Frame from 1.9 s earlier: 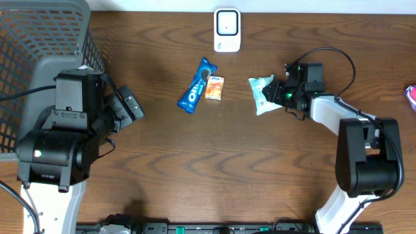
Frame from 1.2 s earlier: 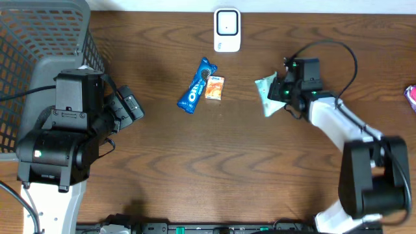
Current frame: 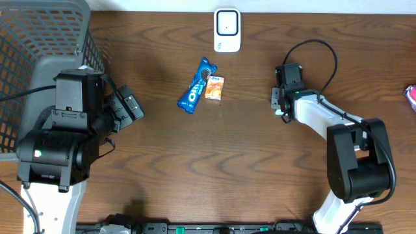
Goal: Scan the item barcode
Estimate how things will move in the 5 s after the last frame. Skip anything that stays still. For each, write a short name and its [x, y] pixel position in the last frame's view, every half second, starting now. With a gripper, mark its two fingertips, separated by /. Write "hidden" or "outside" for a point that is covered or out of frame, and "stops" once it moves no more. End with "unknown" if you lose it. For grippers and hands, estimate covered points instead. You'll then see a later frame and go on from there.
mint green wipes packet: [283, 98] [270, 87] [256, 77] [255, 85] [253, 92] [252, 99] hidden [256, 91] [256, 93] [263, 96] [274, 97]
robot's right gripper: [279, 95]/[294, 96] [276, 91]/[277, 91] [249, 77]/[250, 78] [238, 87]/[243, 92] [249, 90]/[258, 96] [245, 82]/[258, 86] [238, 85]/[252, 86] [233, 85]/[249, 84] [237, 90]/[249, 88] [243, 92]/[253, 90] [260, 93]/[271, 92]

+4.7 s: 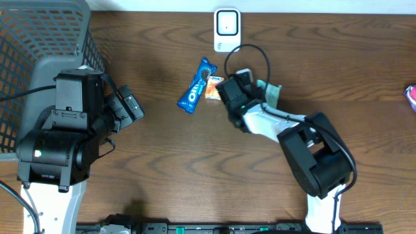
mint green wipes packet: [266, 97] [279, 97] hidden hidden hidden [228, 81] [242, 87] [254, 92] [254, 92] hidden [257, 86]
robot's right gripper: [249, 94]/[261, 92] [262, 94]/[275, 92] [269, 93]/[281, 92] [267, 96]/[280, 97] [259, 90]/[262, 90] [223, 77]/[225, 78] [237, 90]/[241, 92] [261, 82]/[277, 91] [257, 78]/[276, 81] [237, 96]/[262, 91] [253, 94]/[260, 93]

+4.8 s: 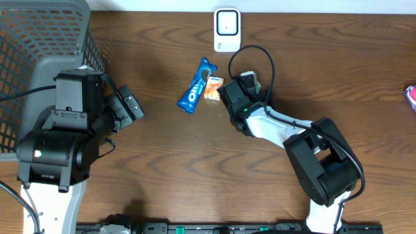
mint green wipes packet: [254, 92] [261, 76] [250, 79] [246, 88] [245, 92] [243, 92] [243, 92] [243, 92] [240, 82] [233, 42] [230, 8]
robot's right gripper: [249, 97]/[268, 94] [254, 82]/[256, 82] [253, 78]/[254, 78] [245, 95]/[251, 101] [252, 78]/[260, 81] [238, 86]/[244, 86] [239, 78]/[250, 79] [233, 90]/[247, 87] [238, 92]/[242, 91] [232, 50]/[235, 49] [225, 1]/[229, 1]

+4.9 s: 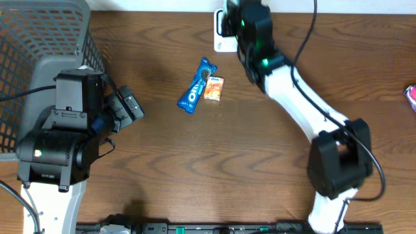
mint green wipes packet: [231, 8] [227, 7] hidden hidden [381, 83] [383, 83] [386, 82] [388, 82] stops
robot's right gripper: [228, 1]/[232, 1] [222, 24]/[225, 24] [257, 23]/[260, 23] [355, 54]/[359, 55] [373, 68]/[398, 80] [355, 67]/[357, 68] [373, 91]/[374, 91] [383, 91]/[384, 92] [308, 54]/[329, 60] [221, 89]/[241, 88] [209, 91]/[230, 97]

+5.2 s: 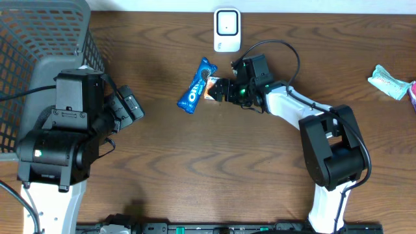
small orange tissue pack: [214, 88] [214, 88] [214, 88] [219, 90] [224, 91] [225, 97] [222, 102] [220, 103] [222, 89] [224, 73] [223, 71]
robot's right gripper: [209, 92]/[228, 97] [211, 90]/[224, 93] [213, 94]/[220, 96] [216, 95]/[218, 95] [220, 100]/[220, 100] [232, 106]/[232, 106] [227, 108]/[227, 108] [227, 108]/[227, 108] [226, 99]/[226, 99] [230, 77]/[230, 77] [228, 78]/[228, 78]

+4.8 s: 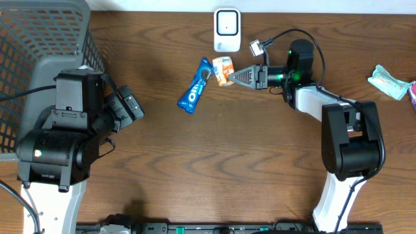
small orange tissue pack: [224, 71] [221, 72] [225, 52] hidden hidden hidden hidden hidden hidden hidden [415, 157]
robot's right gripper: [229, 78]/[229, 78] [227, 79]/[227, 79] [229, 59]/[229, 59] [236, 15]/[236, 15] [239, 18]/[239, 18] [241, 25]/[241, 25] [355, 34]/[355, 34] [400, 80]/outside [374, 74]/[403, 89] [346, 71]/[370, 88] [248, 68]/[269, 76]

